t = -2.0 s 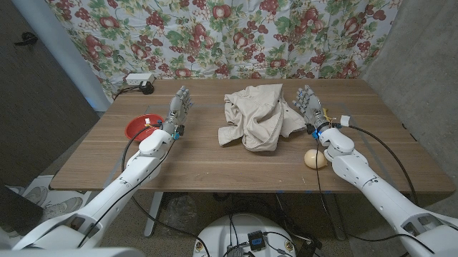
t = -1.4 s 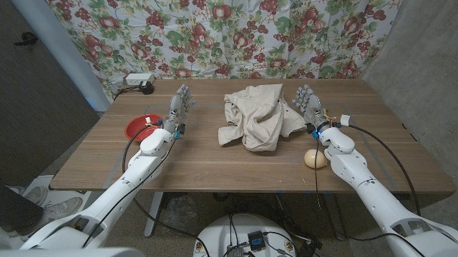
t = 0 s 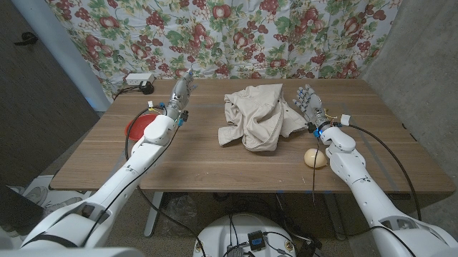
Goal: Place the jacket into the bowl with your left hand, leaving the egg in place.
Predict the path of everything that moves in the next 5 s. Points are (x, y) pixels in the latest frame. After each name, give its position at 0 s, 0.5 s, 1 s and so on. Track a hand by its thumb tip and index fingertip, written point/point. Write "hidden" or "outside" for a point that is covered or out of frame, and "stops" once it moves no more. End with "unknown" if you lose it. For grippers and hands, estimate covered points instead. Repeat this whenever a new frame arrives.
left robot hand: (197, 86)/(191, 69) (201, 78)/(199, 62) (205, 71)/(206, 55) (211, 63)/(213, 48) (217, 53)/(218, 40) (223, 50)/(228, 40) (235, 44)/(235, 35) (247, 39)/(243, 30) (255, 41)/(257, 28) (264, 44)/(264, 30) (268, 47)/(269, 33)

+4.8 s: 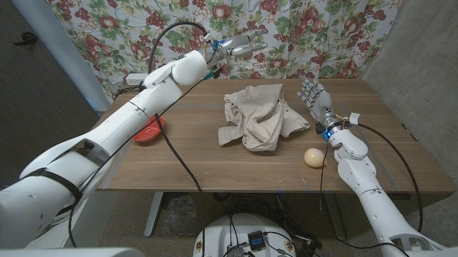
left robot hand: (267, 45)/(268, 31) (270, 51)/(270, 36) (271, 58)/(273, 42) (271, 65)/(272, 48) (270, 73)/(271, 55) (271, 79)/(272, 61) (272, 85)/(272, 67) (272, 90)/(272, 71) (272, 94)/(271, 75) (272, 97)/(271, 78) (272, 101)/(271, 82)

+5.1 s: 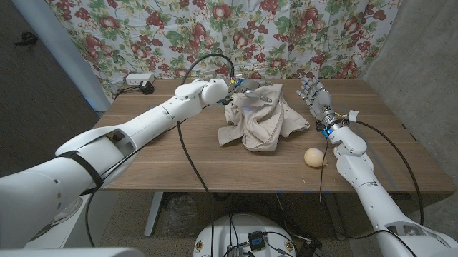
beige jacket: (260, 117) (260, 117) (260, 117) (260, 117) (260, 118) (260, 119) (260, 120) (259, 121) (254, 120) (250, 119) (250, 118)
left robot hand: (272, 101)/(271, 83) (272, 105)/(273, 87) (272, 108)/(274, 91) (271, 111)/(273, 95) (270, 114)/(273, 98) (270, 117)/(273, 100) (270, 121)/(272, 104) (264, 127)/(272, 107) (254, 123)/(264, 115) (249, 121)/(256, 118) (250, 119)/(256, 116)

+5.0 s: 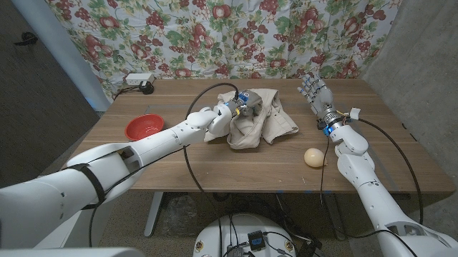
beige jacket: (250, 118) (250, 117) (250, 116) (250, 114) (249, 112) (248, 108) (246, 103) (245, 97) (242, 92) (233, 86) (224, 81)
left robot hand: (250, 119)/(256, 116) (250, 114)/(256, 111) (249, 108)/(255, 104) (248, 100)/(255, 96) (247, 91)/(254, 87) (246, 83)/(252, 79) (243, 74)/(250, 70) (241, 65)/(248, 60) (237, 56)/(244, 51) (228, 50)/(235, 45) (217, 45)/(224, 39)
right robot hand: (298, 88)/(302, 78) (298, 87)/(302, 77) (297, 86)/(301, 76) (296, 86)/(301, 76) (297, 86)/(301, 76) (297, 85)/(301, 75) (296, 84)/(300, 74) (295, 83)/(300, 73) (294, 82)/(298, 73) (292, 81)/(296, 72) (289, 81)/(293, 71)

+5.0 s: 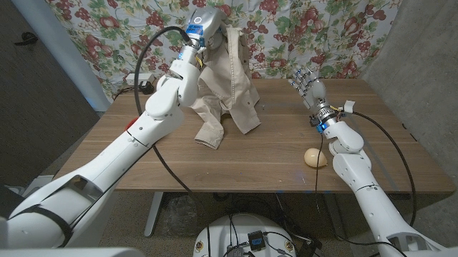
beige jacket: (224, 81) (213, 79) (203, 78) (192, 78) (184, 79) (174, 82) (165, 86) (158, 94) (151, 101) (146, 108) (145, 114)
left robot hand: (217, 45)/(224, 39) (205, 41)/(212, 34) (192, 37)/(199, 31) (181, 36)/(188, 29) (170, 34)/(177, 27) (159, 34)/(164, 27) (147, 35)/(151, 27) (139, 44)/(143, 36) (130, 52)/(134, 45) (129, 64)/(132, 56) (134, 77)/(138, 69)
right robot hand: (289, 81)/(293, 71) (286, 81)/(291, 69) (284, 81)/(288, 69) (281, 81)/(285, 71) (278, 80)/(282, 69) (276, 79)/(279, 68) (274, 79)/(277, 68) (271, 79)/(273, 68) (267, 79)/(269, 67) (264, 79)/(267, 67) (263, 79)/(267, 68)

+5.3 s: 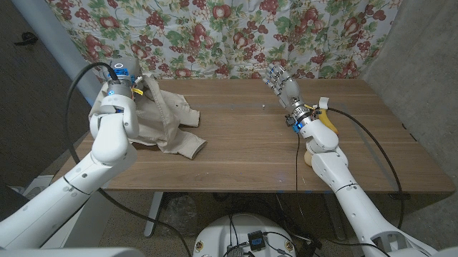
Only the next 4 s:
beige jacket: (145, 116) (144, 119) (145, 120) (146, 121) (151, 122) stops
left robot hand: (139, 86)/(142, 77) (140, 89)/(139, 80) (146, 93)/(142, 81) (155, 96)/(150, 79) (163, 96)/(160, 72) (169, 95)/(167, 64) (176, 88)/(171, 54) (181, 81)/(172, 45) (181, 76)/(170, 38)

